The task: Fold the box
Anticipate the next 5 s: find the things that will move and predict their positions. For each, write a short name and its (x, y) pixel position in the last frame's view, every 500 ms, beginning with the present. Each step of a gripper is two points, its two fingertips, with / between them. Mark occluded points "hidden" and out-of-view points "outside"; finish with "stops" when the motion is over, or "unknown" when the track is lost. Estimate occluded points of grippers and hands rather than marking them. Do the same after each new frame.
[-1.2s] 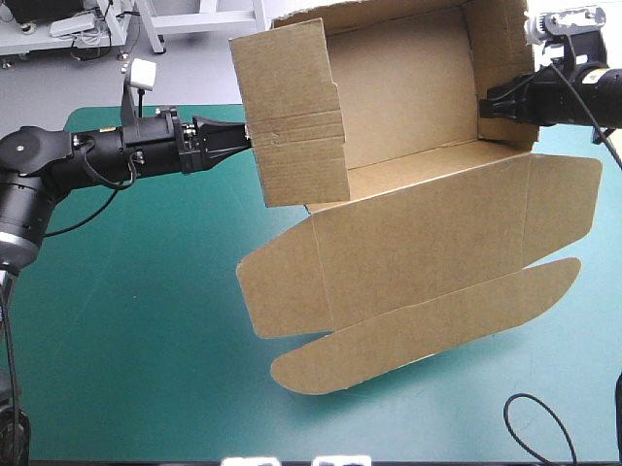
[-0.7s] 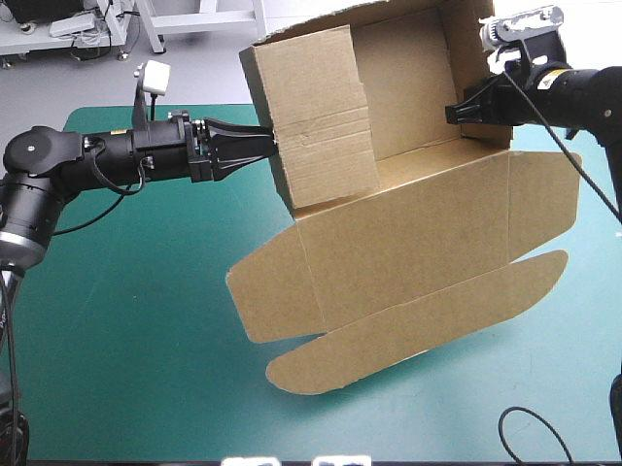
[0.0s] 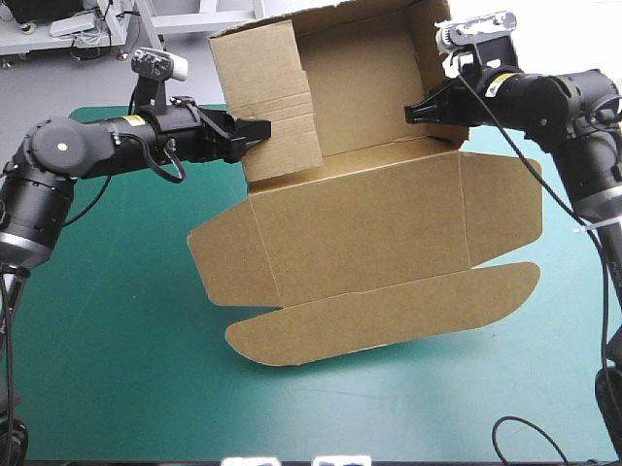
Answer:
brown cardboard box: (361, 185) (351, 197) (356, 228) (355, 256) (354, 284) (353, 304) (350, 301) (348, 299) (348, 299) (347, 301) (360, 293)
left gripper: (270, 130)/(260, 128) (263, 156)/(251, 145) (274, 165)/(243, 164) (284, 187)/(258, 191) (295, 209)/(272, 218) (294, 219)/(275, 228) (260, 197)/(246, 187) (220, 219)/(207, 192) (180, 331)/(159, 293) (178, 358)/(155, 326) (178, 358)/(155, 326)
right gripper: (405, 115)/(431, 105) (385, 125)/(415, 117) (387, 143)/(419, 137) (378, 164)/(403, 166) (369, 184)/(386, 195) (366, 195)/(377, 211) (382, 177)/(394, 191) (391, 167)/(403, 178) (380, 179)/(391, 193) (366, 200)/(383, 215) (371, 188)/(403, 194)

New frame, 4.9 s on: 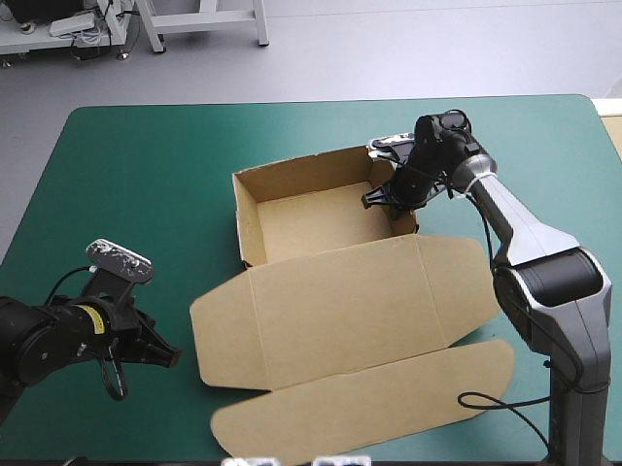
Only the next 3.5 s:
brown cardboard box: (346, 304) (439, 261) (541, 233) (550, 239) stops
left gripper: (178, 358)/(155, 326) (178, 358)/(155, 326) (176, 358)/(154, 325) (174, 356)/(151, 323) (174, 356)/(151, 323) (178, 354)/(156, 320) (187, 372)/(167, 338) (187, 399)/(172, 356)
right gripper: (363, 202)/(394, 211) (462, 161)/(494, 170) (588, 142)/(609, 161) (589, 127)/(595, 148) (568, 88)/(571, 108) (462, 116)/(473, 108) (432, 243)/(441, 211) (458, 374)/(463, 316)

